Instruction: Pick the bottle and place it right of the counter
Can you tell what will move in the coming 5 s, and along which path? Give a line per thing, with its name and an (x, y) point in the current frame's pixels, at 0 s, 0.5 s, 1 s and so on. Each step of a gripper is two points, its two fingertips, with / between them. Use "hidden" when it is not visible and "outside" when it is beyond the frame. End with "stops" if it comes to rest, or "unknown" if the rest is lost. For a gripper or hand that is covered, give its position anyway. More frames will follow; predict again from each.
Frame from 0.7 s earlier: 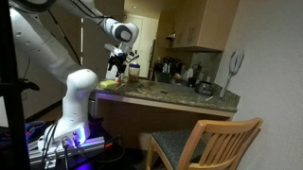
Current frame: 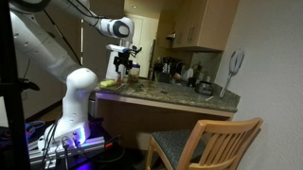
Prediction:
gripper: (127, 75)/(117, 72) (126, 73)/(118, 69) (128, 67)/(119, 62) (122, 68)/(113, 62) (136, 52)/(126, 49) (136, 50)/(126, 47) (125, 66)/(116, 62) (125, 68)/(115, 64) (123, 73)/(113, 71) (123, 73)/(113, 71) (125, 77)/(115, 74)

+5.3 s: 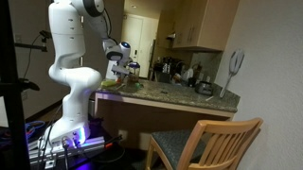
small white and orange bottle: (118, 77) (119, 77) (120, 77) (123, 77) (126, 75) (133, 66) (146, 59) (150, 66) (153, 74) (154, 77) (152, 81)
gripper: (124, 77)/(115, 74) (124, 75)/(115, 73) (121, 76)/(115, 75) (122, 76)/(117, 74) (128, 73)/(123, 72) (135, 64)/(130, 62) (148, 58)/(144, 56) (157, 56)/(153, 54) (158, 71)/(154, 69) (157, 75)/(154, 73) (153, 81)/(149, 79)

